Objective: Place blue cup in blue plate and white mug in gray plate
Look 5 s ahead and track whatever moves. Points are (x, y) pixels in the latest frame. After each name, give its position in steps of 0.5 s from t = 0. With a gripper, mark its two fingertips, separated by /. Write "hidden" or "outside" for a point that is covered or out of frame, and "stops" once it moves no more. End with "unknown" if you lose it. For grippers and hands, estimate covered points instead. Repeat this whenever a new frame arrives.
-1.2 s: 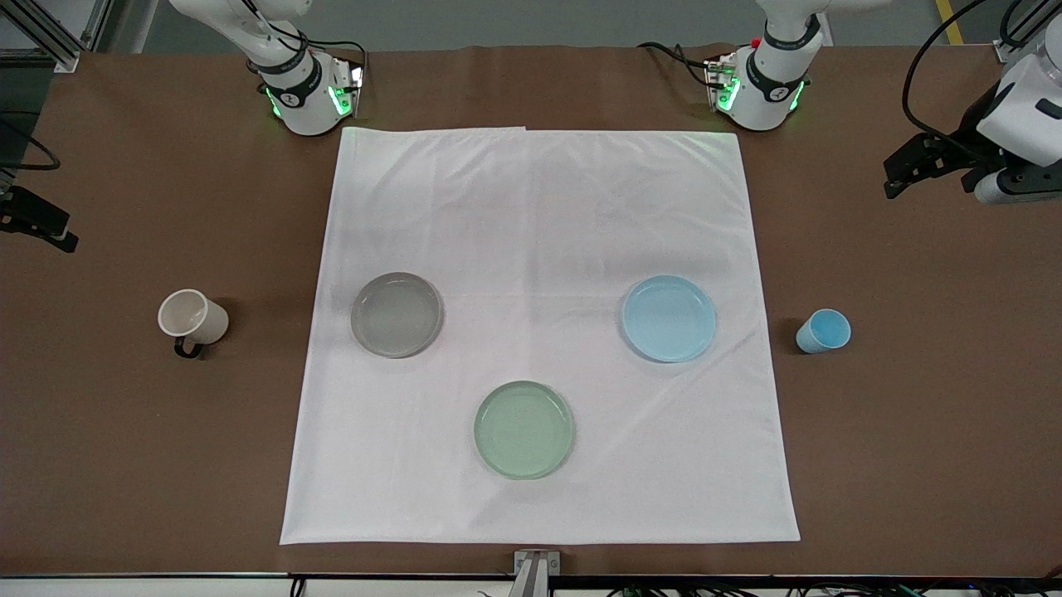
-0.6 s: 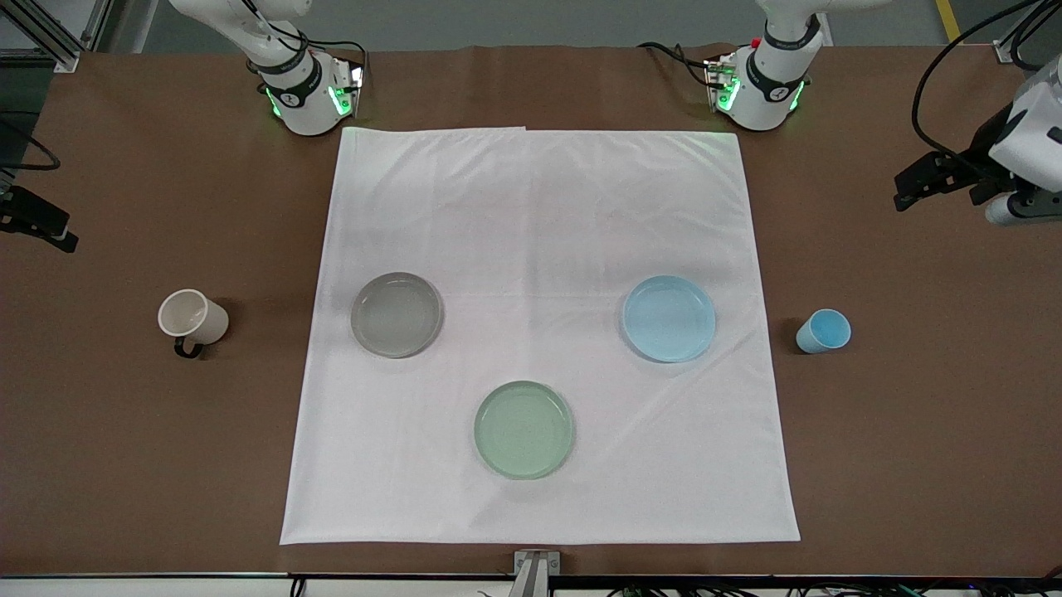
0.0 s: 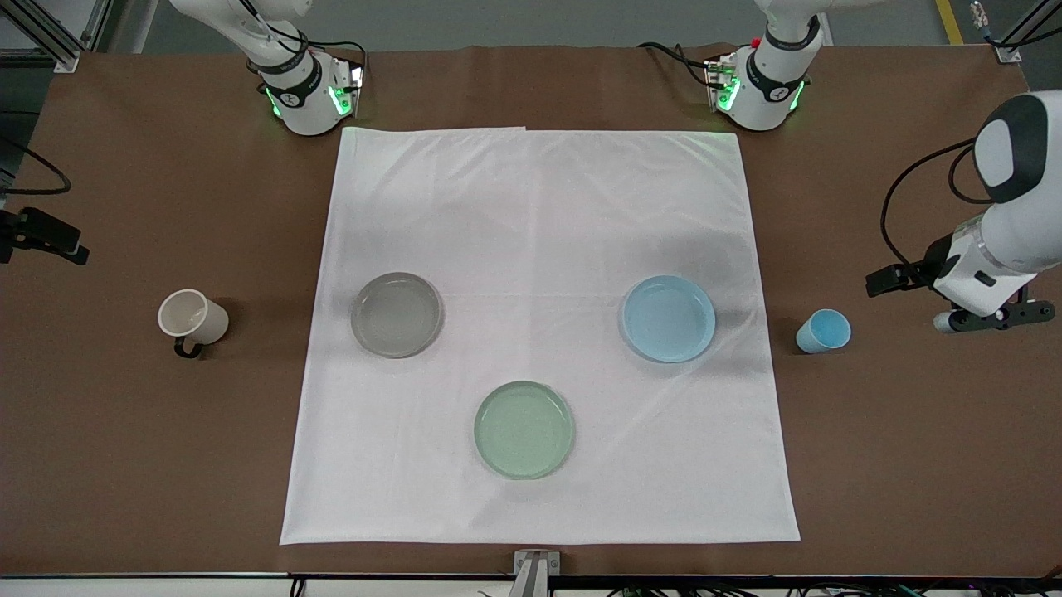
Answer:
blue cup: (823, 332) (823, 332) (821, 332) (806, 329) (743, 319) (677, 313) (664, 315) stops
white mug with black handle: (192, 320) (192, 320) (192, 320) (192, 320) (192, 320) (192, 320) (192, 320) (194, 319) (224, 312) (306, 299) (371, 297)
robot's left gripper: (872, 291)/(927, 284) (837, 322)/(880, 316) (823, 334)/(845, 331) (829, 335)/(831, 335) (752, 319)/(754, 319) (681, 315)/(682, 314) (669, 325)/(694, 316) (752, 338)/(802, 320) (912, 298)/(975, 288) (954, 205)/(1028, 193) (946, 190)/(1020, 180)
robot's right gripper: (13, 257)/(84, 258) (66, 319)/(123, 324) (116, 343)/(166, 344) (149, 347)/(194, 348) (163, 351)/(198, 351) (175, 352)/(194, 352) (176, 354)/(192, 354) (181, 355)/(190, 355) (194, 347)/(203, 346) (315, 335)/(324, 335) (375, 335)/(384, 335)

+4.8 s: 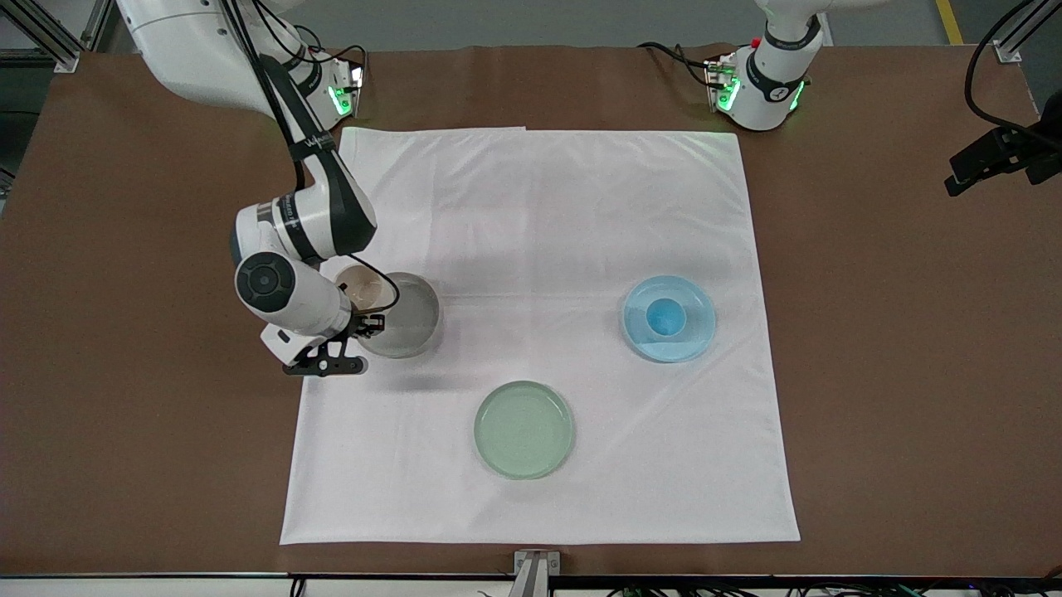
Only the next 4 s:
white mug with black handle: (363, 294) (382, 301) (390, 303) stops
robot's left gripper: (951, 190)/(1026, 179) (937, 190)/(1010, 181) (911, 191)/(983, 184) (900, 194)/(971, 188) (898, 193)/(969, 187) (889, 191)/(959, 187) stops
robot's right gripper: (358, 333)/(367, 333) (383, 340)/(392, 339) (382, 341)/(391, 341) (382, 342)/(392, 342) (336, 319)/(379, 321) (160, 240)/(215, 243) (88, 239)/(150, 241) (23, 235)/(94, 237) (21, 237)/(92, 239)

